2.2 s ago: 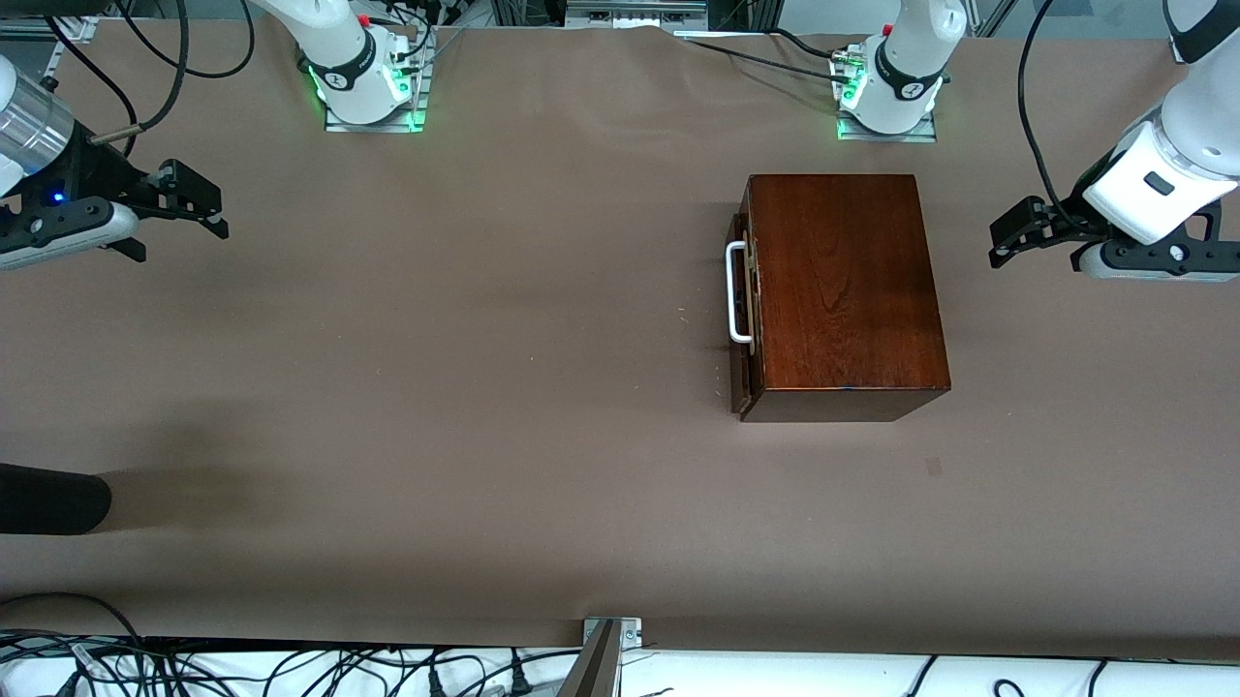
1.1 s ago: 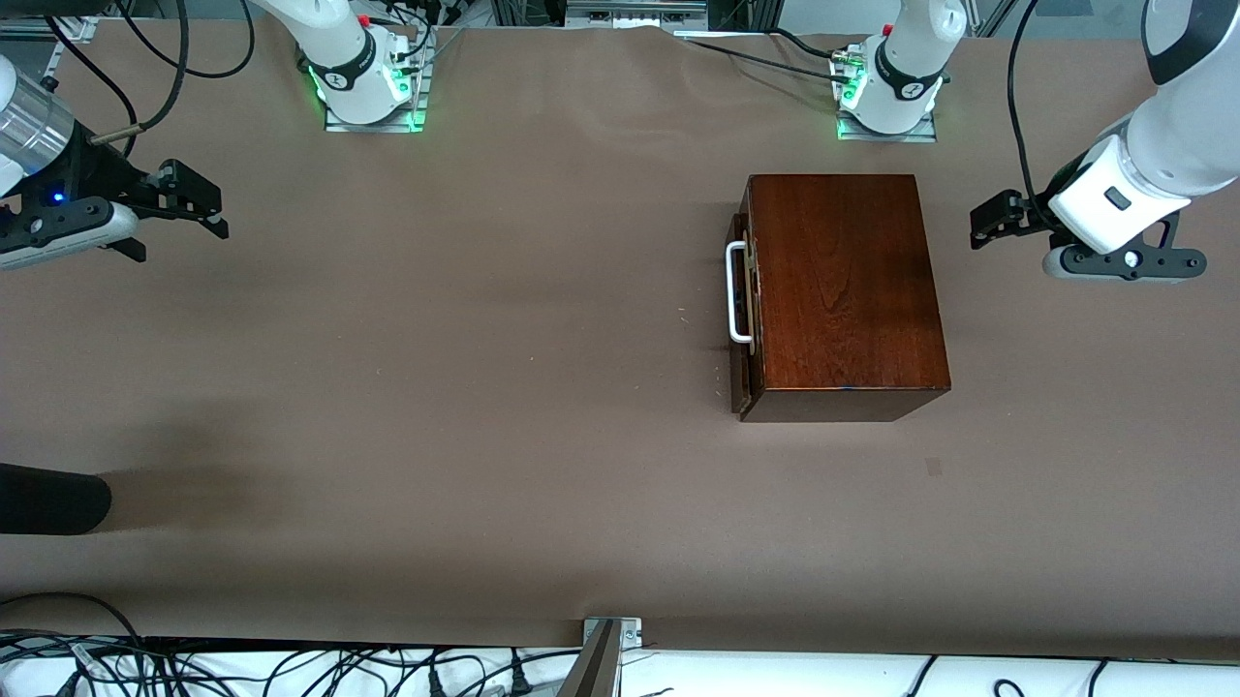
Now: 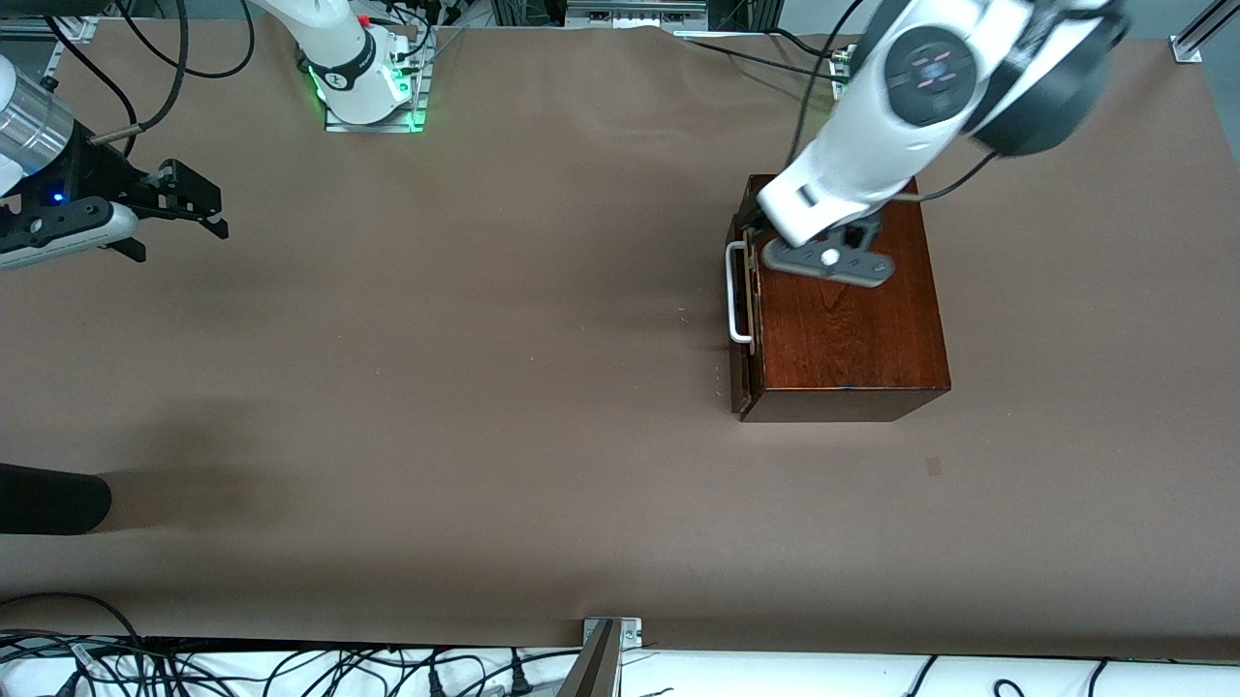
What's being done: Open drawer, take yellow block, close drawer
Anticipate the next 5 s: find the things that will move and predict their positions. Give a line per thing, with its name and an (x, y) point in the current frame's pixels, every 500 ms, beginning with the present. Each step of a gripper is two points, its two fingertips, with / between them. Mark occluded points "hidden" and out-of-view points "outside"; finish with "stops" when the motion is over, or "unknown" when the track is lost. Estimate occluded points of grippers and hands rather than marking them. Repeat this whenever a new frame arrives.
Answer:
wooden drawer with white handle: (825, 294) (825, 294) (825, 294) (825, 294) (825, 294) (825, 294) (806, 294) (776, 294) (749, 294) stops
yellow block: hidden hidden hidden hidden hidden hidden hidden (728, 257) (700, 257) stops
robot's left gripper: (762, 229)/(829, 242) (697, 260)/(758, 269) (693, 266)/(751, 268) (692, 273)/(749, 274) (685, 283)/(740, 283) (681, 289)/(735, 289) (670, 294)/(723, 295) (631, 290)/(683, 292) (603, 289)/(656, 292) (599, 282)/(656, 284) (715, 288)/(784, 292)

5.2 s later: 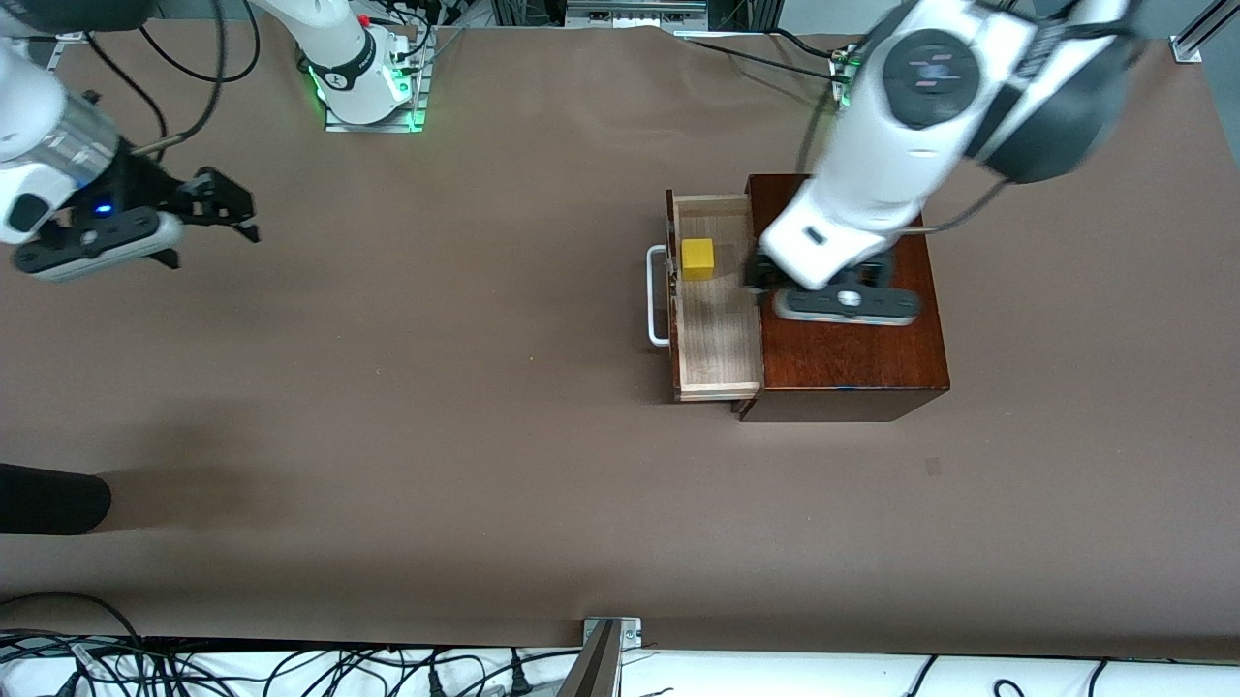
yellow block: (697, 257) (697, 257) (697, 257) (697, 257) (697, 257) (697, 257) (697, 257) (697, 257) (698, 256) (699, 250) (618, 278)
robot's left gripper: (761, 291)/(833, 295) (919, 303)/(998, 314) (1019, 284)/(1098, 290) (1018, 275)/(1096, 284) (1018, 268)/(1096, 277) (1013, 266)/(1091, 276) stops
robot's right gripper: (176, 257)/(250, 234) (329, 237)/(393, 198) (533, 212)/(570, 160) (651, 223)/(668, 172) (707, 239)/(707, 190) (707, 258)/(700, 212) (708, 272)/(702, 225) (707, 282)/(701, 236) (702, 279)/(699, 253) (706, 266)/(707, 238) (623, 287)/(637, 256)

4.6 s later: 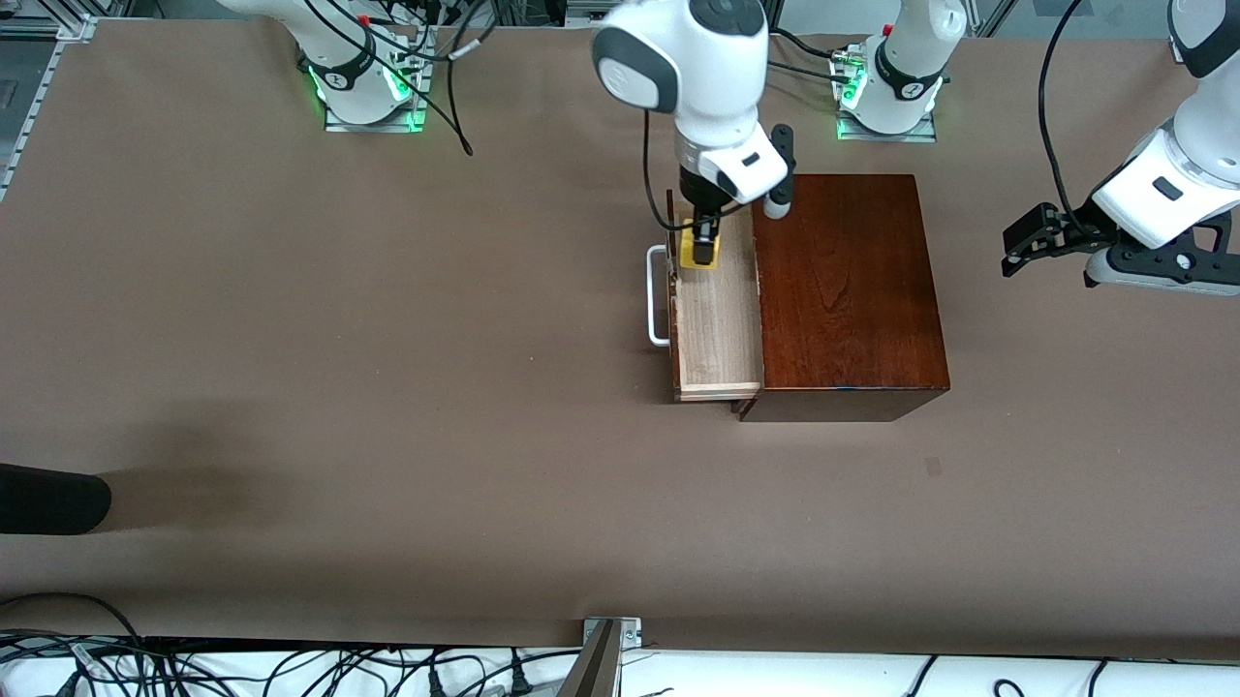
wooden drawer with white handle: (746, 294) (746, 294) (746, 294) (746, 294) (746, 294) (748, 294) (750, 294) (773, 294) (821, 294) stops
yellow block: (699, 248) (585, 290) (377, 337) (359, 350) stops
robot's left gripper: (1011, 266)/(1090, 275) (1005, 250)/(1083, 261) (875, 215)/(942, 242) (721, 153)/(770, 197) (646, 182)/(673, 241) (635, 232)/(628, 290) (643, 258)/(630, 309) (679, 258)/(669, 311) (734, 263)/(729, 318) (740, 260)/(737, 319) (883, 273)/(907, 343)
robot's right gripper: (701, 262)/(704, 233) (567, 306)/(588, 274) (346, 346)/(380, 321) (331, 360)/(362, 348) (332, 358)/(362, 351) (336, 361)/(365, 355) (306, 365)/(359, 356) (231, 296)/(296, 283) (208, 267)/(276, 252) (161, 249)/(238, 234) (176, 251)/(252, 235)

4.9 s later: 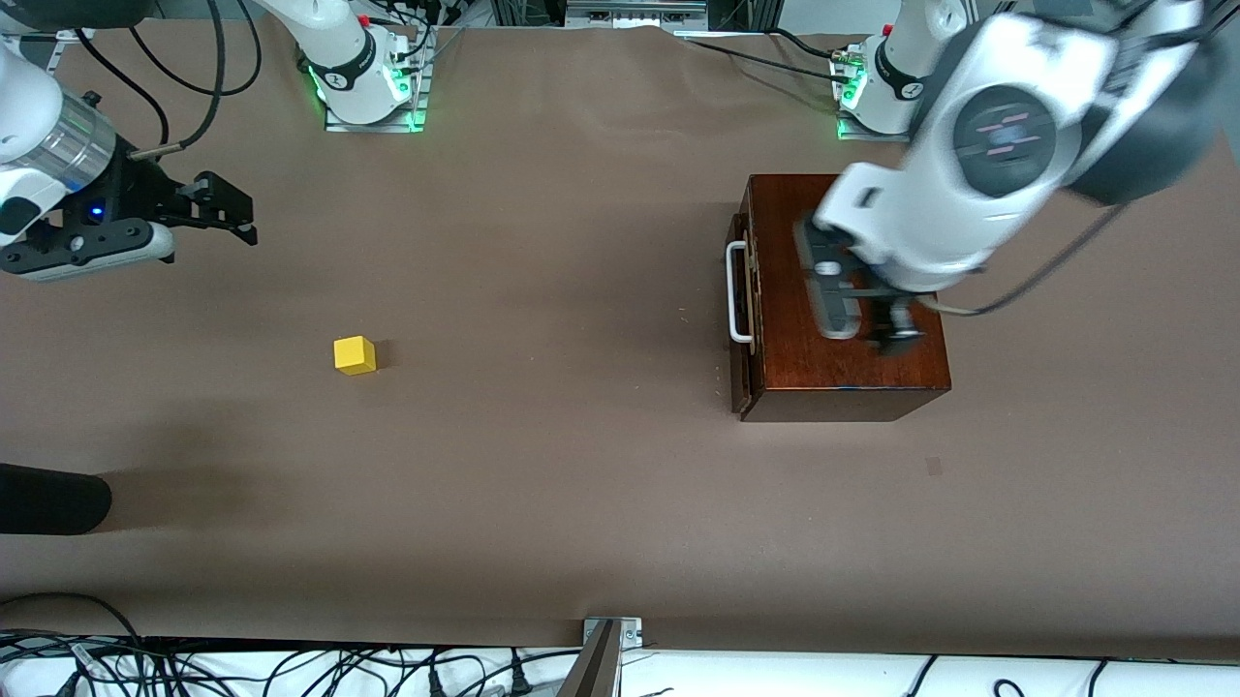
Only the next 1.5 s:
robot's left gripper: (864, 271)/(884, 340) (958, 288)/(1022, 346) (1021, 250)/(1105, 271) (1030, 261)/(1110, 270)

